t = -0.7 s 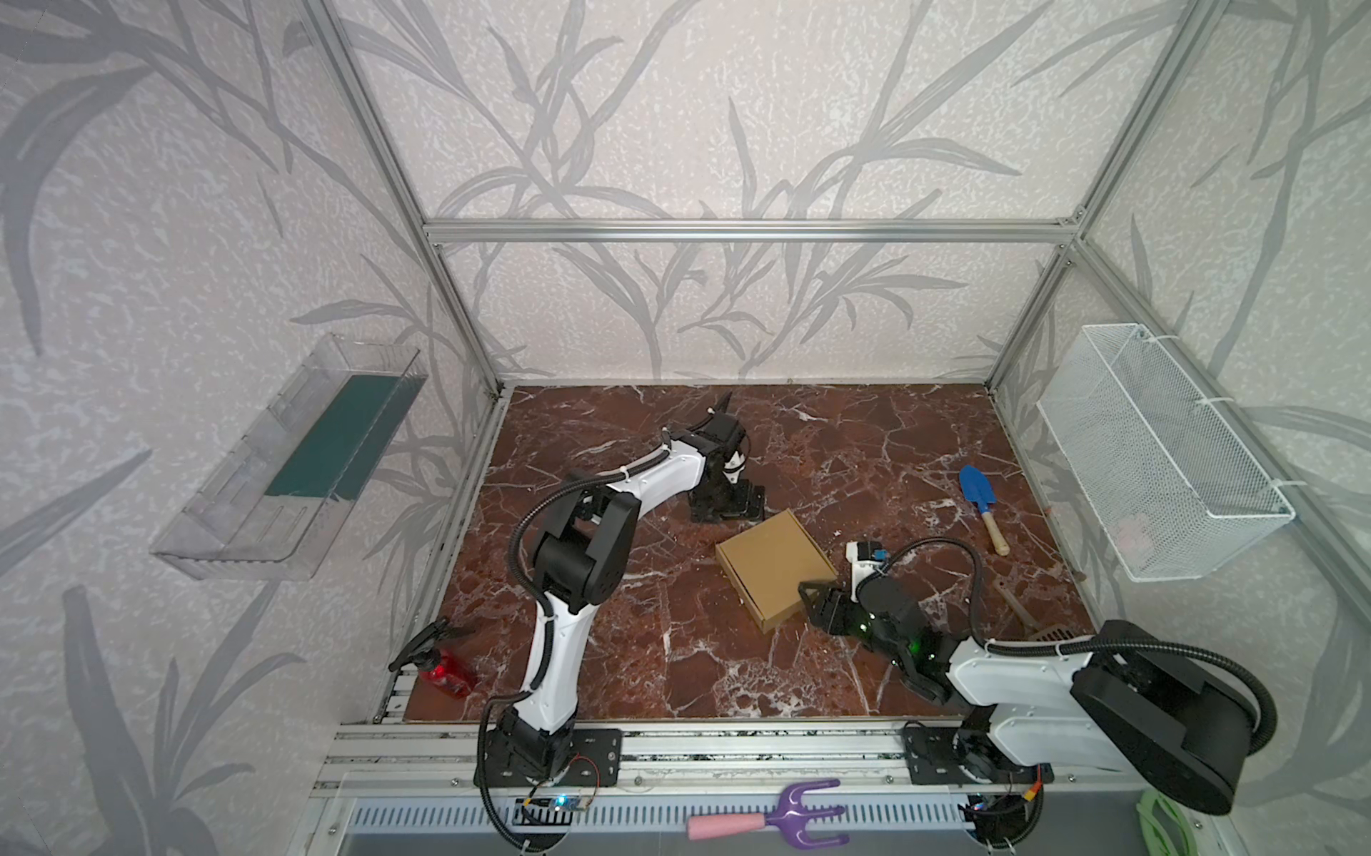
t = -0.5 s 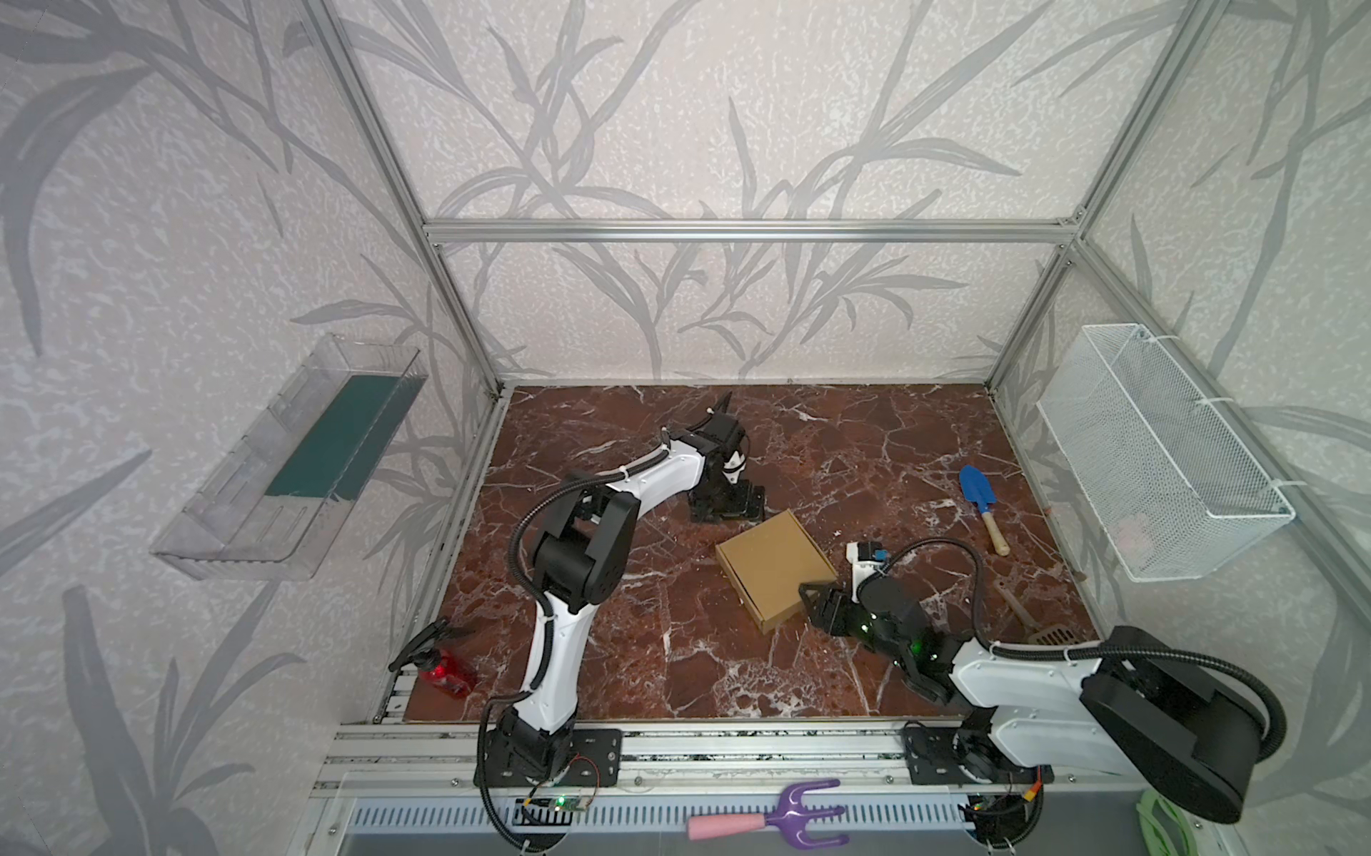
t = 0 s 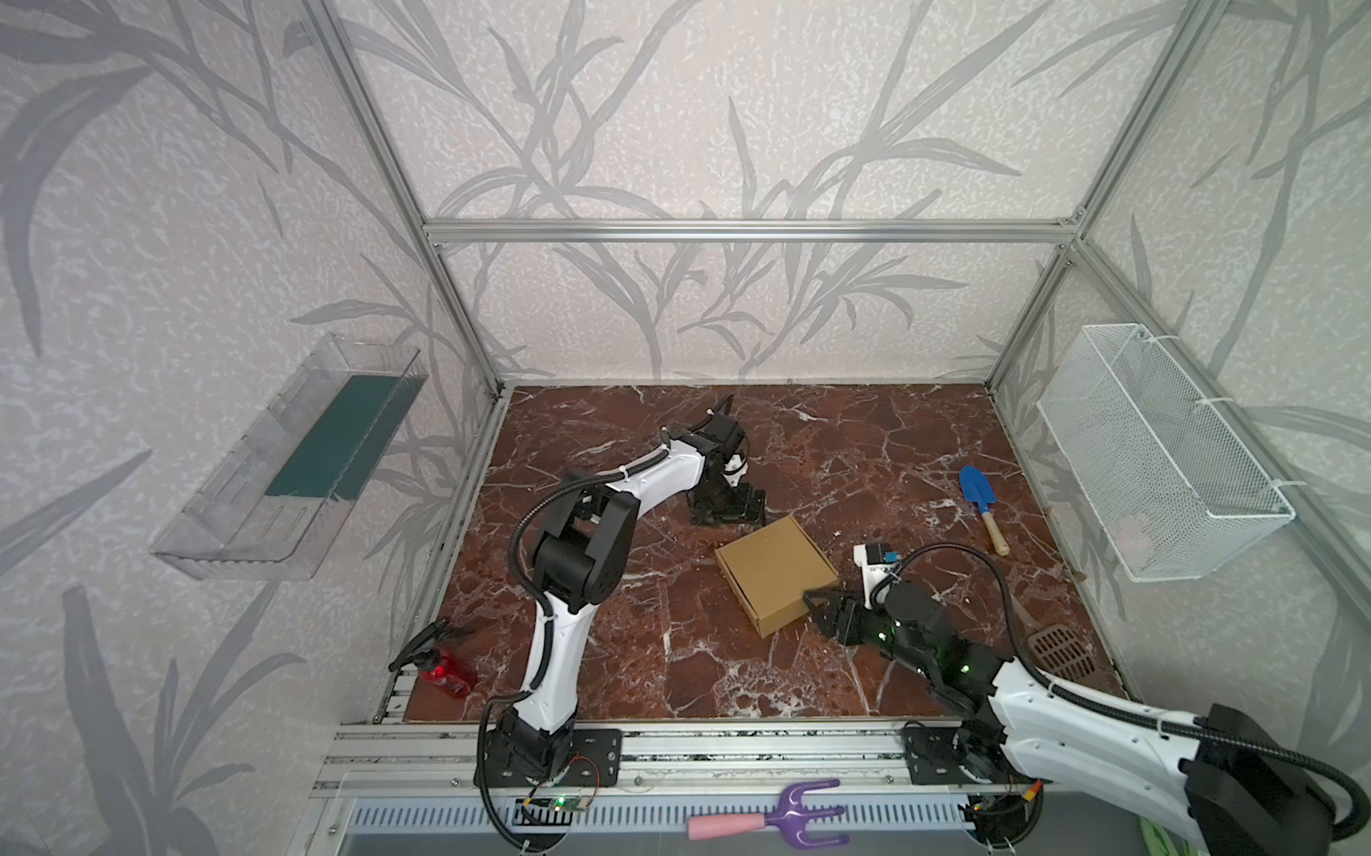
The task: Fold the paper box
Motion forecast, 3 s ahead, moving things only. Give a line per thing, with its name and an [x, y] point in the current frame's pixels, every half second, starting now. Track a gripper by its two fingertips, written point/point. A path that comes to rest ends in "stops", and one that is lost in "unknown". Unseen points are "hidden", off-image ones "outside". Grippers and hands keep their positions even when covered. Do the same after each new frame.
robot's left gripper: [723, 527]/[766, 527] [722, 530]/[765, 532] [710, 480]/[758, 485] [597, 490]/[655, 491] [515, 520]/[572, 502] [522, 517]/[575, 503] [532, 503]/[584, 492]
robot's right gripper: [804, 596]/[830, 595] [814, 608]/[843, 606] [812, 577]/[855, 569] [868, 495]/[921, 498] [903, 514]/[958, 520] [889, 500]/[941, 500] [887, 500]/[939, 498]

